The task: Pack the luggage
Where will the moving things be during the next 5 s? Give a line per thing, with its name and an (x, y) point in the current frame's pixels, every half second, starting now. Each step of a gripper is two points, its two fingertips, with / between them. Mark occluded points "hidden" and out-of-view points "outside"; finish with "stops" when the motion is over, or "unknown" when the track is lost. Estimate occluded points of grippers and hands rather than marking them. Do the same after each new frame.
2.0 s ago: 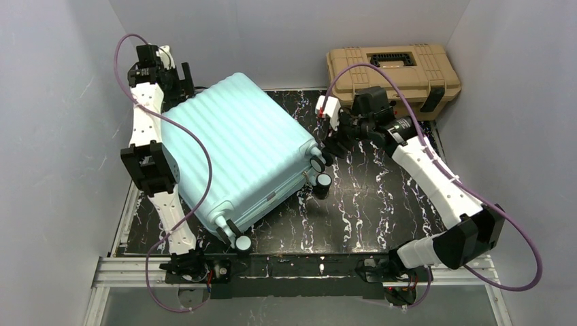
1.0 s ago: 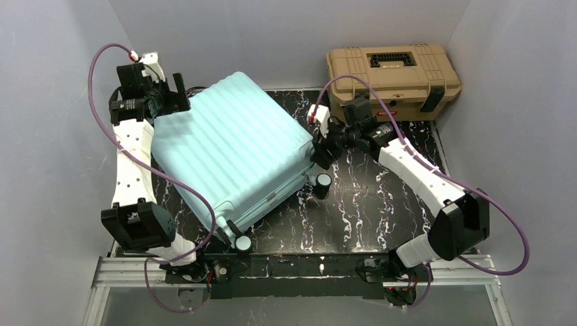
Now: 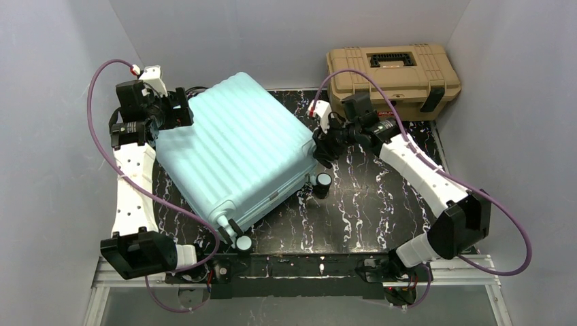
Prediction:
left gripper: (193, 119)/(177, 126) (196, 117)/(180, 127) (201, 113)/(185, 125) (205, 114)/(187, 125) (202, 109)/(185, 120) (202, 93)/(188, 100) (209, 84)/(193, 91) (219, 85)/(199, 92) stops
right gripper: (315, 155)/(327, 167) (337, 157)/(351, 169) (336, 186)/(352, 195) (329, 163)/(345, 173) (322, 176)/(336, 187) (313, 175)/(315, 188) (312, 173)/(310, 185) (315, 171)/(314, 182) (311, 171)/(309, 182) (309, 170)/(306, 181) (307, 169)/(306, 178)

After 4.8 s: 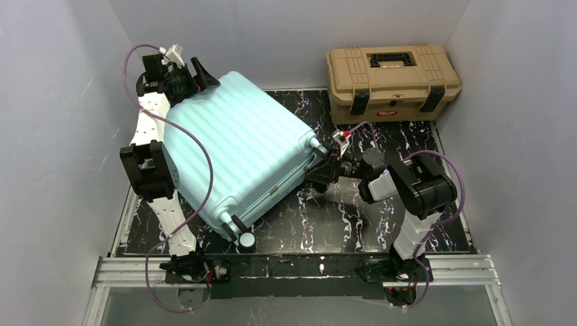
left gripper: (221, 85)/(200, 92) (221, 85)/(200, 92) (220, 85)/(199, 93) (219, 85)/(199, 93) (219, 85)/(199, 93) (222, 87)/(201, 95) (225, 89)/(203, 98) (225, 89)/(204, 98) (226, 90)/(204, 99) (228, 98)/(207, 105) (242, 151)/(228, 143)
right gripper: (307, 169)/(306, 178) (308, 170)/(306, 178) (311, 171)/(309, 179) (316, 169)/(314, 177) (319, 164)/(318, 171) (316, 166)/(314, 174) (313, 167)/(311, 176) (311, 167)/(308, 176) (310, 166)/(308, 175) (312, 164)/(311, 173) (314, 162)/(313, 171)

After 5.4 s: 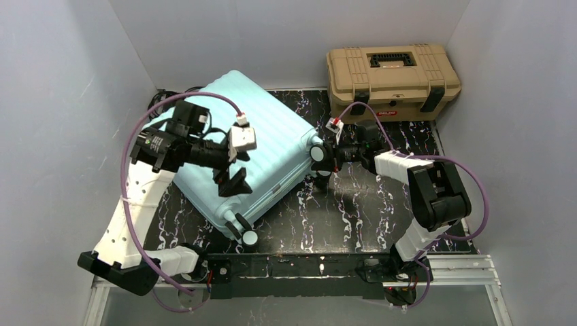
left gripper: (252, 191)/(243, 171) (258, 219)/(251, 199) (255, 225)/(251, 209) (253, 228)/(251, 211) (250, 230)/(252, 213) (242, 234)/(246, 217) (239, 237)/(243, 220) (223, 219)/(225, 203) (193, 190)/(191, 175) (166, 163)/(161, 150) (155, 153)/(150, 143)
right gripper: (316, 160)/(315, 169) (325, 151)/(325, 160) (326, 150)/(326, 159) (326, 144)/(326, 153) (325, 137)/(326, 145) (324, 142)/(326, 150) (317, 137)/(320, 145) (310, 125)/(315, 133) (307, 121)/(312, 129) stops

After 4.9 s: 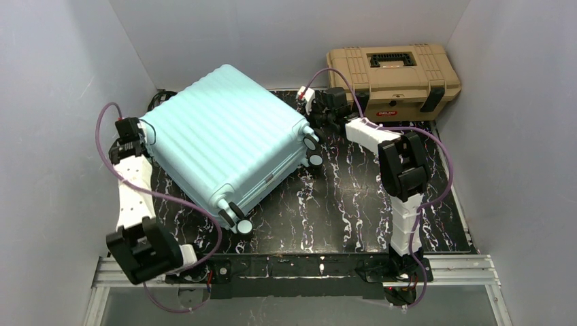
light blue hard-shell suitcase: (227, 144) (227, 147) (236, 142) (244, 137) (250, 132) (240, 138) (234, 142) (238, 138) (233, 137) (227, 137) (227, 137)
left gripper: (155, 155)/(150, 144) (156, 142)/(151, 132) (166, 130)/(162, 119) (176, 119)/(173, 106) (183, 112)/(181, 99) (181, 108)/(181, 95) (177, 106)/(180, 94) (176, 108)/(178, 95) (180, 148)/(174, 140) (185, 195)/(171, 191) (178, 194)/(165, 189)
right gripper: (305, 117)/(309, 125) (306, 131)/(311, 139) (309, 128)/(314, 136) (313, 125)/(317, 133) (316, 121)/(319, 129) (304, 139)/(307, 148) (297, 146)/(300, 155) (302, 136)/(305, 145) (297, 133)/(299, 142) (289, 133)/(291, 142) (289, 133)/(291, 142)

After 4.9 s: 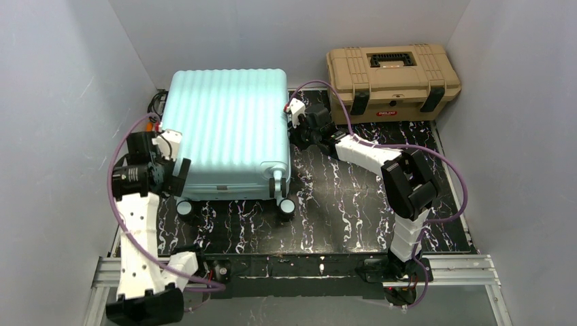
light blue hard-shell suitcase: (227, 137) (227, 137) (222, 136) (220, 135) (220, 135) (222, 139) (232, 144) (247, 142) (252, 136) stops
left gripper: (179, 195)/(166, 189) (170, 193)/(160, 189) (162, 189)/(152, 188) (158, 187)/(148, 188) (157, 187)/(148, 188) (154, 183)/(144, 185) (154, 167)/(144, 169) (163, 140)/(153, 142) (167, 127)/(156, 130) (186, 177)/(174, 175) (214, 207)/(205, 190)
right gripper: (289, 133)/(291, 142) (289, 133)/(291, 142) (288, 126)/(290, 134) (286, 110)/(288, 118) (287, 100)/(290, 108) (295, 108)/(298, 116) (313, 131)/(317, 138) (329, 148)/(332, 156) stops

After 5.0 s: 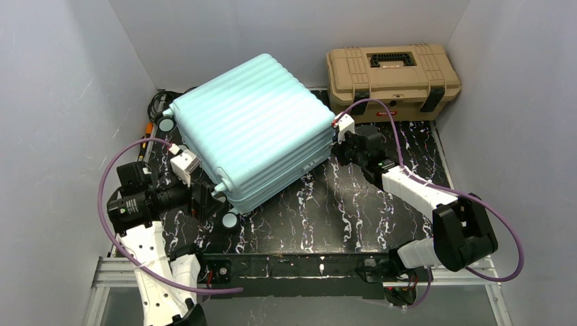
light blue hard-shell suitcase: (252, 136) (252, 136) (250, 136) (246, 135) (239, 135) (233, 134) (220, 131) (228, 135) (243, 143) (244, 142) (235, 135)
left gripper: (216, 209)/(207, 191) (218, 206)/(216, 188) (217, 205)/(219, 186) (205, 206)/(208, 187) (190, 203)/(192, 185) (177, 197)/(177, 182) (175, 195)/(174, 181) (177, 198)/(176, 184) stops
right gripper: (331, 148)/(334, 156) (330, 148)/(334, 156) (330, 148)/(334, 156) (327, 150)/(331, 158) (321, 145)/(324, 153) (314, 136)/(317, 144) (302, 122)/(305, 129) (309, 139)/(313, 145) (324, 166)/(328, 172) (324, 160)/(329, 167) (318, 142)/(323, 150)

